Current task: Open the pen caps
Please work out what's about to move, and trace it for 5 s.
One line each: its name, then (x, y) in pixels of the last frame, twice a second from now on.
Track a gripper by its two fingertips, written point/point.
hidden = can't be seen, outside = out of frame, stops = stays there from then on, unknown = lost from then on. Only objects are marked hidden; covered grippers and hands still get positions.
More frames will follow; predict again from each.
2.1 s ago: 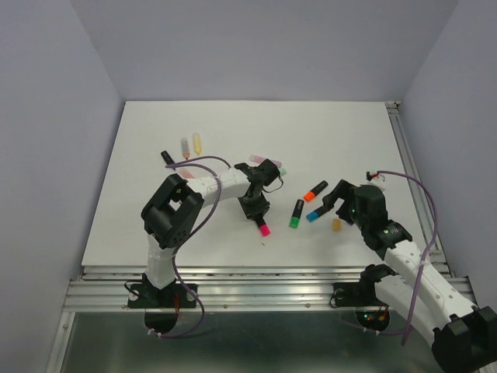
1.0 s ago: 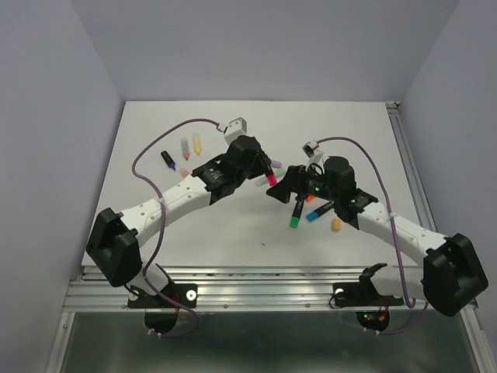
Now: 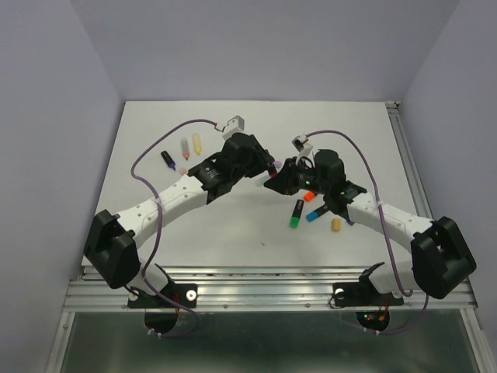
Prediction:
black highlighter with pink tip: (270, 169) (274, 174) (264, 199) (263, 198) (257, 177) (252, 164) (250, 159) (253, 159) (252, 157) (215, 114) (238, 142)
pink cap: (275, 179) (279, 185) (273, 210) (271, 210) (264, 188) (258, 177) (256, 172) (258, 172) (257, 169) (226, 124) (247, 154)
robot's left gripper: (264, 161)/(271, 158) (268, 163)/(274, 160) (211, 126)/(211, 126) (224, 133)/(226, 131) (237, 149)/(253, 144) (257, 156)/(264, 158) (263, 158)/(267, 160) (262, 154)/(264, 154) (264, 152)/(266, 151) (221, 105)/(223, 104) (250, 141)/(251, 141)
robot's right gripper: (263, 185)/(265, 184) (266, 190)/(268, 189) (259, 226)/(261, 225) (260, 222)/(261, 221) (251, 194)/(252, 193) (245, 185)/(245, 184) (245, 180)/(245, 179) (244, 180)/(244, 179) (253, 200)/(253, 200) (251, 232)/(251, 232) (243, 202)/(254, 192)

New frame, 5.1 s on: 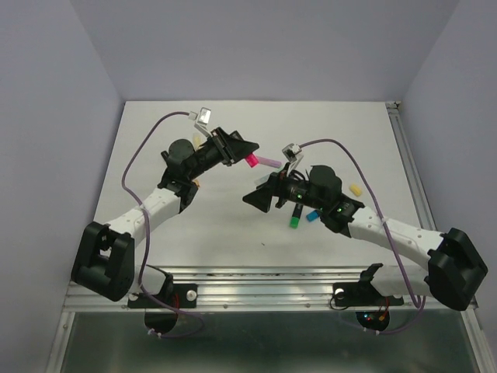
black highlighter with pink tip: (243, 148) (248, 155) (251, 157) (251, 157) (253, 155) (258, 143) (227, 117) (216, 149) (211, 173) stops
pink cap: (252, 160) (256, 168) (259, 169) (258, 170) (260, 174) (266, 189) (266, 220) hidden hidden hidden hidden
robot's left gripper: (255, 144)/(257, 143) (263, 154)/(264, 154) (266, 155)/(267, 156) (267, 156)/(268, 156) (268, 159)/(269, 160) (270, 143)/(272, 143) (234, 111)/(236, 110) (223, 152)/(227, 150) (207, 180)/(212, 179) (205, 179)/(209, 178) (201, 180)/(214, 177)
robot's right gripper: (242, 199)/(254, 189) (241, 195)/(253, 184) (238, 184)/(248, 174) (236, 185)/(242, 179) (240, 183)/(242, 182) (247, 197)/(248, 196) (249, 235)/(250, 233) (295, 197)/(299, 197) (336, 198)/(340, 199) (340, 202)/(344, 204) (338, 203)/(349, 208)

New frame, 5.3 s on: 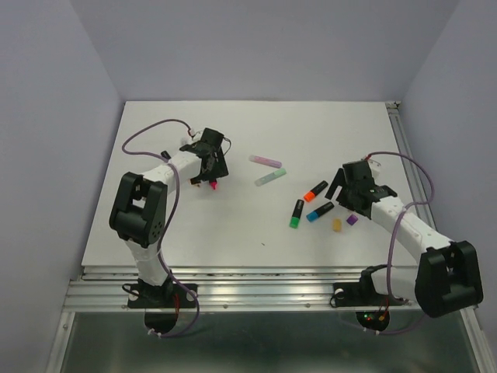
pale green highlighter: (270, 177) (270, 177) (270, 177) hidden hidden (270, 190) (276, 186) (277, 188) (278, 191) stops
pale green cap: (280, 173) (280, 173) (280, 173) hidden hidden (278, 184) (283, 177) (284, 180) (284, 182) hidden hidden
robot's left gripper: (201, 181)/(221, 176) (241, 159)/(262, 164) (264, 165)/(282, 176) (262, 174)/(278, 185) (268, 178)/(275, 183) (263, 198)/(268, 201) (271, 189)/(276, 192) (277, 195)/(282, 198) (276, 192)/(282, 195) (280, 186)/(285, 189) (279, 191)/(285, 193)
robot's right gripper: (332, 195)/(355, 206) (323, 184)/(346, 192) (319, 187)/(342, 194) (319, 187)/(342, 194) (318, 187)/(340, 194) (317, 187)/(339, 194) (306, 180)/(324, 186) (286, 179)/(301, 186) (276, 175)/(289, 181) (278, 176)/(282, 178) (279, 177)/(282, 179)

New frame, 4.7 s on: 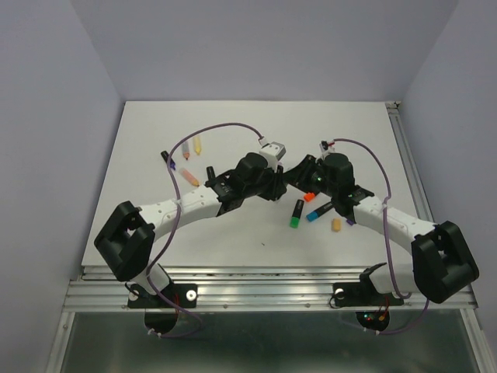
pale green highlighter: (280, 189) (280, 194) (283, 197) (283, 196) (273, 242) (239, 186) (225, 186) (224, 190) stops
pale green cap: hidden hidden (288, 186) (288, 186) hidden hidden hidden (339, 210) (340, 211) (340, 212) hidden
robot's left gripper: (280, 187)/(286, 189) (279, 192)/(285, 194) (281, 197)/(287, 200) (282, 199)/(287, 202) (272, 241)/(277, 244) (238, 185)/(245, 185) (219, 187)/(226, 187) (219, 189)/(228, 189) (215, 187)/(239, 186) (215, 170)/(240, 167) (213, 173)/(238, 170)
robot's right gripper: (279, 175)/(283, 177) (278, 179)/(282, 181) (279, 179)/(283, 180) (282, 176)/(285, 178) (312, 133)/(316, 136) (330, 172)/(334, 174) (344, 195)/(349, 198) (342, 199)/(347, 203) (336, 192)/(354, 204) (322, 194)/(344, 207) (314, 200)/(333, 213)

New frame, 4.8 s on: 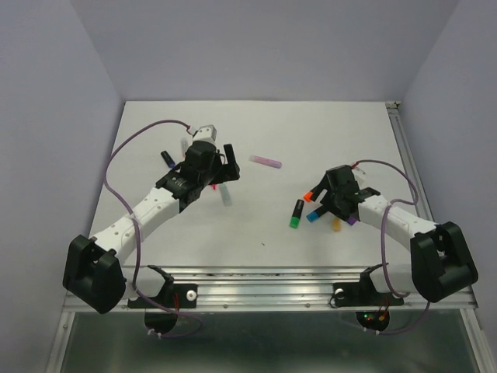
black highlighter with blue tip: (321, 211) (321, 211) (322, 212) (322, 199) (312, 184) (305, 180) (303, 179) (301, 179) (315, 147) (331, 145) (347, 164)
blue cap: (312, 216) (312, 216) (316, 220) (316, 209) (306, 194) hidden hidden hidden (273, 227) (292, 228) (328, 239)
robot's left gripper: (213, 171)/(238, 168) (213, 173)/(238, 170) (213, 173)/(238, 170) (230, 179)/(252, 181) (286, 193)/(302, 202) (295, 191)/(307, 198) (298, 196)/(301, 197) (300, 193)/(303, 194) (275, 230)/(278, 231) (295, 208)/(299, 209) (317, 218)/(326, 221)
robot's right gripper: (314, 198)/(334, 211) (316, 203)/(332, 213) (321, 206)/(328, 210) (322, 200)/(328, 205) (310, 175)/(316, 179) (300, 172)/(305, 176) (299, 172)/(304, 177) (295, 170)/(301, 174) (320, 131)/(326, 135) (330, 141)/(336, 145) (350, 154)/(356, 160)

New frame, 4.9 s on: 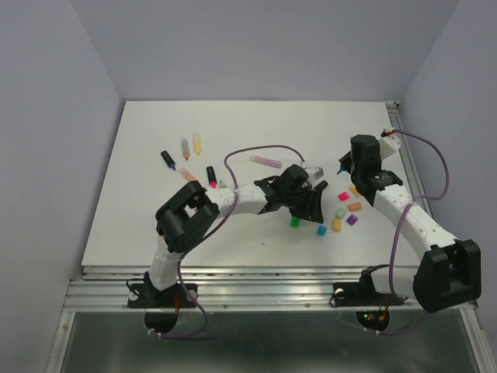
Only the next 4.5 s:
black highlighter with blue tip: (346, 163) (345, 166) (319, 176) (271, 183) (236, 180) (230, 178) stops
blue cap: (322, 230) (334, 252) (335, 256) stops
pale lilac highlighter: (266, 162) (266, 162) (266, 162) hidden hidden hidden (266, 162) (266, 162) (268, 167) (268, 173)
robot's left gripper: (313, 218)/(323, 220) (310, 215)/(329, 222) (283, 183)/(303, 189) (228, 173)/(251, 171) (202, 178)/(226, 170) (202, 178)/(226, 170) (205, 177)/(229, 171) (207, 179)/(231, 172) (208, 180)/(231, 173) (218, 176)/(240, 170)
robot's right gripper: (349, 155)/(354, 160) (349, 155)/(354, 160) (315, 165)/(321, 167) (259, 185)/(265, 184) (224, 177)/(230, 175) (221, 175)/(239, 170) (260, 156)/(279, 145) (265, 172)/(278, 157) (269, 171)/(274, 165) (273, 182)/(277, 180)

